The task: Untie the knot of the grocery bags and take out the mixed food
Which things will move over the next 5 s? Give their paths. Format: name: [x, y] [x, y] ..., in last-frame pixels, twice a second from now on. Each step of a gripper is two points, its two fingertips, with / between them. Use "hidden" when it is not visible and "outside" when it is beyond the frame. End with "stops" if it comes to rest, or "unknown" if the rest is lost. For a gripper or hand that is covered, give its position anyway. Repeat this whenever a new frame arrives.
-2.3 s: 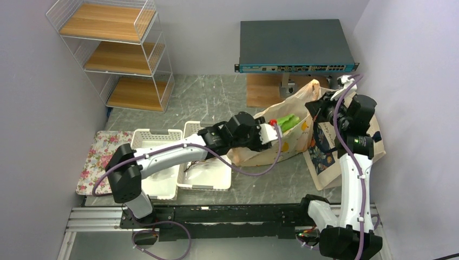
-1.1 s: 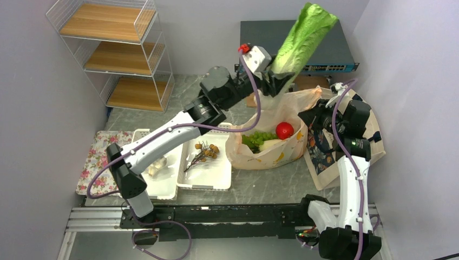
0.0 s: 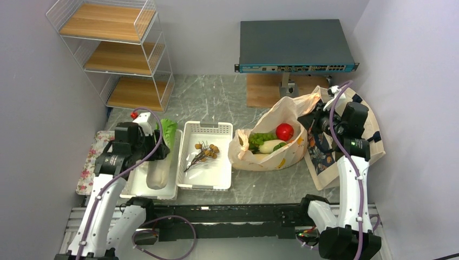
peach plastic grocery bag: [274, 136] [273, 136] [273, 136] [270, 148] [270, 153] [270, 156] [270, 155] [270, 154] [270, 152] [270, 149] [269, 149]
large daikon radish: [270, 147] [270, 147] [270, 147] [264, 156] [263, 160] [263, 161] [264, 161] [264, 160] [266, 157] [270, 150] [271, 137]
green bell pepper: [280, 148] [280, 148] [280, 148] [284, 153] [285, 158] [285, 161] [284, 160] [285, 159] [285, 159] [285, 158] [283, 155]
robot's left gripper: [156, 151]/[169, 150] [159, 156]/[173, 153] [157, 132]/[176, 135] [252, 119]/[252, 128] [255, 171]/[255, 171] [257, 159]/[255, 167] [264, 148]/[258, 163] [278, 150]/[268, 168] [273, 151]/[264, 165] [276, 141]/[272, 154] [284, 127]/[283, 143]
robot's right gripper: [299, 118]/[299, 118] [300, 116]/[300, 116] [297, 117]/[297, 117] [298, 139]/[298, 139] [303, 145]/[303, 145] [304, 151]/[304, 151] [302, 149]/[302, 149] [300, 147]/[300, 147] [300, 146]/[300, 146] [300, 145]/[300, 145] [300, 137]/[300, 137]

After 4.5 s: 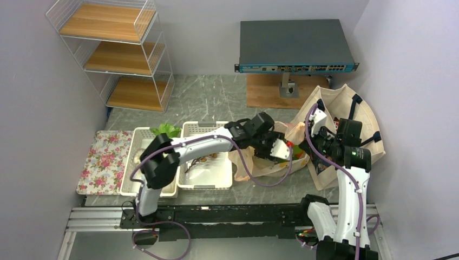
large daikon radish: [270, 151] [271, 139] [270, 93] [171, 102] [146, 161] stops
small white radish: hidden hidden [269, 144] [269, 144] [269, 144] [269, 144] [270, 145] [271, 145] [271, 145] [270, 142] [270, 129]
robot's left gripper: [275, 143]/[271, 156] [283, 128]/[282, 144] [273, 77]/[281, 95] [159, 95]/[173, 101] [137, 145]/[155, 148] [179, 94]/[192, 114] [271, 147]/[268, 154] [273, 145]/[262, 162] [277, 136]/[269, 153] [265, 145]/[261, 154] [274, 125]/[271, 138]
robot's right gripper: [300, 145]/[300, 145] [300, 138]/[300, 138] [301, 134]/[301, 134] [301, 135]/[301, 135] [301, 135]/[301, 135] [298, 135]/[298, 135] [300, 142]/[300, 142] [305, 150]/[305, 150] [305, 149]/[305, 149] [305, 146]/[305, 146] [303, 143]/[303, 143]

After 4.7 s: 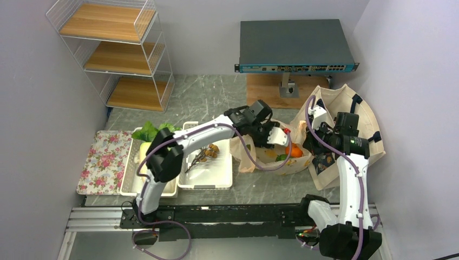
small white radish: [268, 139] [271, 119] [271, 77] [158, 95] [129, 137] [131, 154] [135, 167] stops
robot's left gripper: [269, 135]/[265, 147] [271, 123]/[270, 137] [275, 73]/[280, 87] [148, 87]/[159, 94] [124, 136]/[135, 140] [127, 157]/[138, 160] [123, 160]/[142, 165] [146, 100]/[161, 117] [263, 135]/[259, 145] [261, 135]/[254, 149] [259, 130]/[255, 136]
robot's right gripper: [304, 145]/[304, 145] [301, 141]/[301, 141] [301, 139]/[301, 139] [300, 139]/[300, 139] [300, 139]/[300, 139] [300, 139]/[300, 139] [300, 139]/[300, 139] [297, 136]/[297, 136] [298, 147]/[298, 147] stops

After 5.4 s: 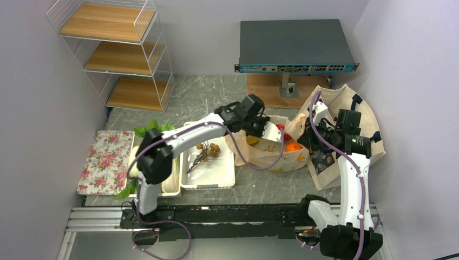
green grape bunch: [260, 128] [247, 109] [210, 138] [201, 147] [200, 150] [196, 150] stops
slice of bread: [252, 139] [251, 137] [250, 137] [250, 137] [251, 138] hidden hidden hidden hidden hidden [266, 139]
robot's left gripper: [265, 132]/[265, 132] [260, 117]/[260, 117] [199, 139]/[199, 139] [197, 146]/[197, 146] [200, 127]/[202, 138] [247, 128]/[246, 136] [267, 145]/[267, 145] [252, 165]/[249, 170] [256, 135]/[255, 142] [250, 141]/[249, 147] [264, 141]/[264, 141]

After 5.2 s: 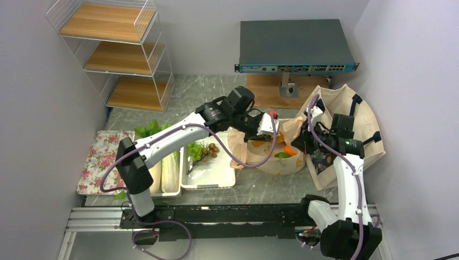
slice of bread: [266, 139] [229, 90] [114, 129] [108, 148] stops
robot's left gripper: [271, 141]/[271, 141] [234, 89]/[234, 89] [115, 117]/[115, 117] [107, 141]/[109, 141] [97, 127]/[120, 125] [201, 101]/[207, 123] [261, 140]/[259, 151] [272, 145]/[269, 157] [261, 147]/[258, 160] [257, 150]/[254, 162] [270, 156]/[266, 168]
robot's right gripper: [292, 143]/[292, 143] [291, 143]/[291, 143] [291, 143]/[291, 143] [292, 142]/[292, 142] [293, 137]/[293, 137] [287, 141]/[287, 141] [294, 159]/[305, 150] [285, 135]/[300, 122] [278, 138]/[289, 123] [283, 130]/[283, 130] [284, 150]/[284, 150]

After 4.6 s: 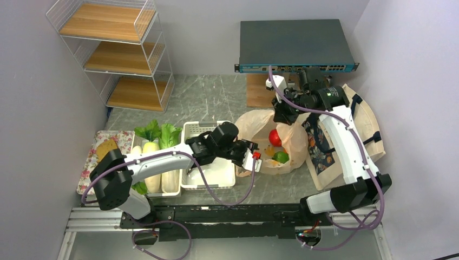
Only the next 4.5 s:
peach plastic grocery bag: [272, 142] [273, 151] [273, 150] [274, 151] [275, 152] [273, 152] [270, 151] stops
green bell pepper: [280, 157] [283, 162] [284, 162] [285, 164] [286, 157] [263, 144] [180, 133] [119, 130] [128, 133] [137, 135]
red tomato: [276, 137] hidden hidden hidden hidden hidden [258, 152] stops
robot's left gripper: [259, 151]/[256, 161] [274, 158]/[270, 169] [287, 152]/[284, 162] [289, 153]/[284, 171] [281, 156]/[276, 172] [273, 135]/[268, 155] [167, 124]/[173, 141] [118, 122]/[125, 136] [131, 127]/[135, 140] [139, 130]/[143, 142]
robot's right gripper: [274, 120]/[274, 120] [289, 157]/[289, 157] [292, 148]/[292, 148] [294, 138]/[294, 138] [294, 142]/[294, 142] [292, 139]/[292, 139] stops

